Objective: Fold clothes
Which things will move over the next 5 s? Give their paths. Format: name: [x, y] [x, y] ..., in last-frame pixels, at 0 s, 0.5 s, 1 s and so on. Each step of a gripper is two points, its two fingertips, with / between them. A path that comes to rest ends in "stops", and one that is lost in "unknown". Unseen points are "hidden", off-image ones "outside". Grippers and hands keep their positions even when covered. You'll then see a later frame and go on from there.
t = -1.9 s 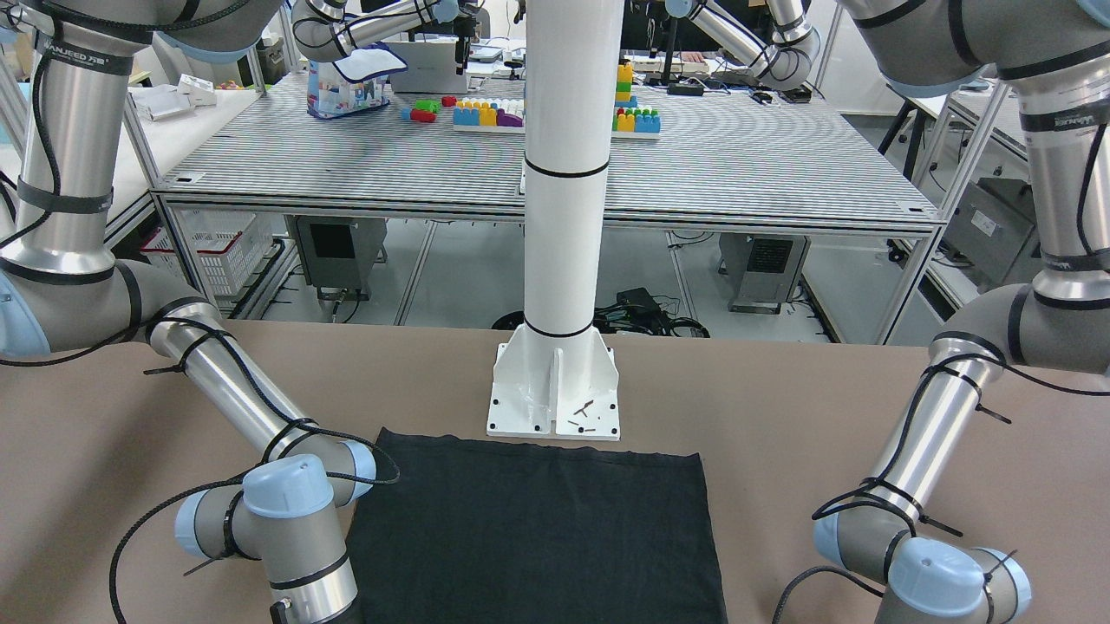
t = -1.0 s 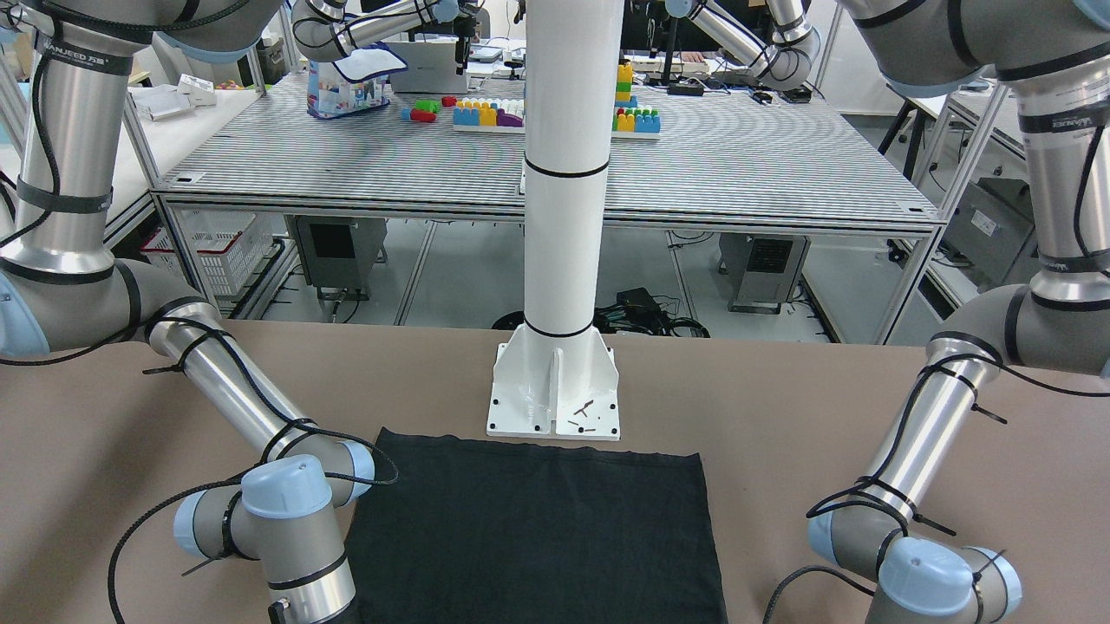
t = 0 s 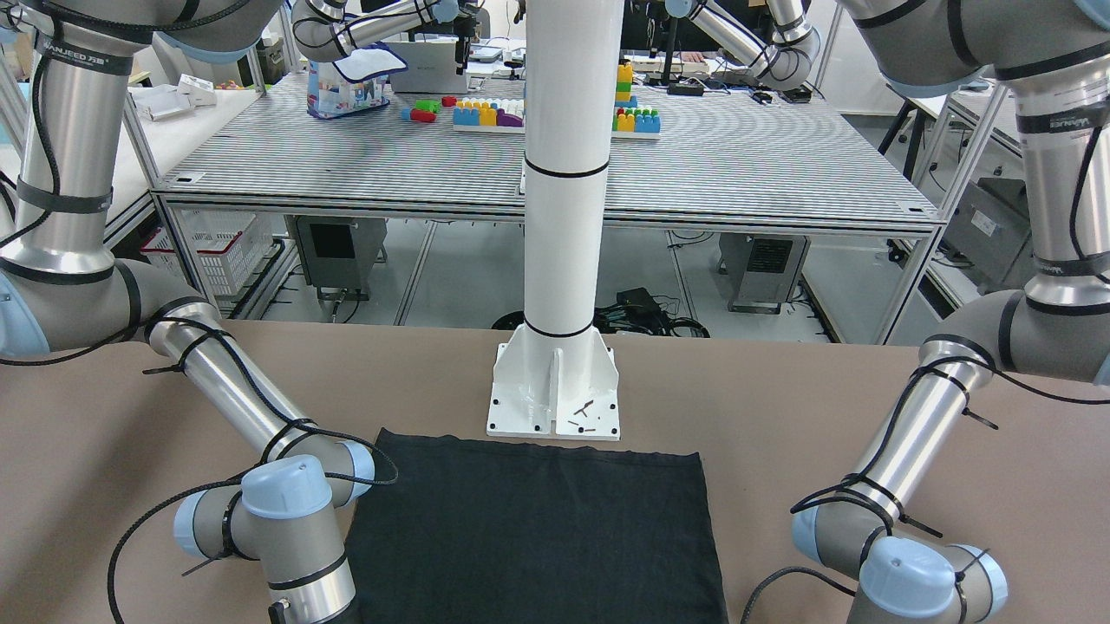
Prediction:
left gripper: outside outside outside outside outside outside outside [369, 614]/[312, 622] [373, 558]/[321, 572] [377, 493]/[330, 512] [385, 456]/[341, 473]

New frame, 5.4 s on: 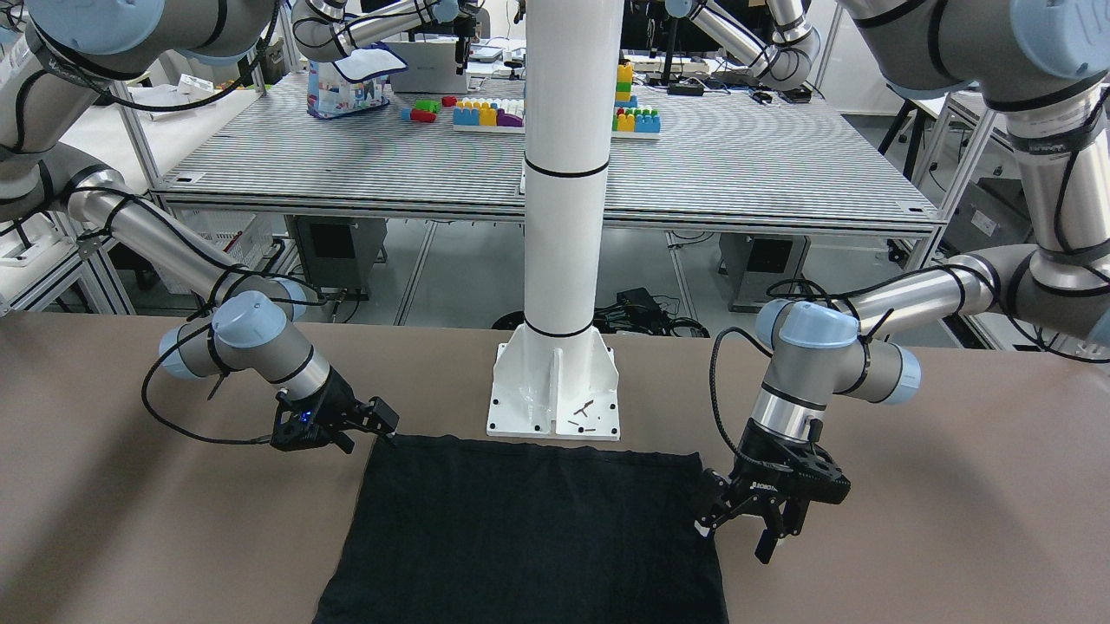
left gripper: [392, 437]/[349, 451] [399, 436]/[356, 446] [404, 435]/[365, 443] [405, 435]/[379, 440] [406, 435]/[393, 437] [407, 437]/[401, 437] [408, 442]/[403, 442] [410, 446]/[405, 446] stops
right gripper: [701, 532]/[763, 562] [704, 533]/[766, 563] [704, 532]/[766, 561] [698, 525]/[760, 553] [692, 518]/[754, 545] [683, 503]/[743, 526] [671, 478]/[726, 496] [663, 460]/[714, 475] [663, 458]/[714, 470] stops

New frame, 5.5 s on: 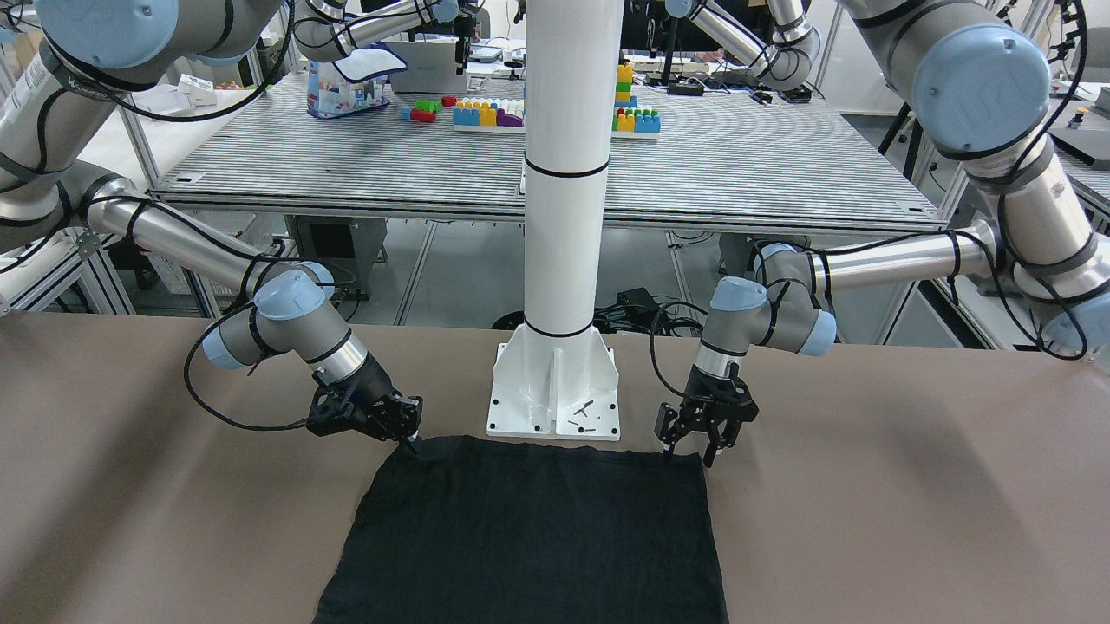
black T-shirt: [527, 558] [527, 558] [532, 547] [538, 533] [545, 519] [544, 512] [542, 507] [542, 525] [540, 549] [535, 573] [530, 598]
left gripper: [416, 449]/[411, 449] [416, 449]/[411, 449] [426, 423]/[421, 423] [438, 390]/[432, 392] [449, 358]/[444, 361] [444, 356]/[440, 360] [432, 366]/[429, 371] [399, 400]/[395, 406] [369, 449]/[362, 456] [343, 504]/[334, 512] [316, 559]/[306, 568]
right gripper: [668, 458]/[708, 466] [684, 459]/[693, 462] [686, 434]/[689, 437] [685, 404]/[688, 407] [684, 373]/[687, 378] [674, 367]/[678, 372] [661, 372]/[665, 377] [671, 396]/[674, 403] [690, 446]/[694, 453] [711, 508]/[717, 515] [732, 570]/[741, 577]

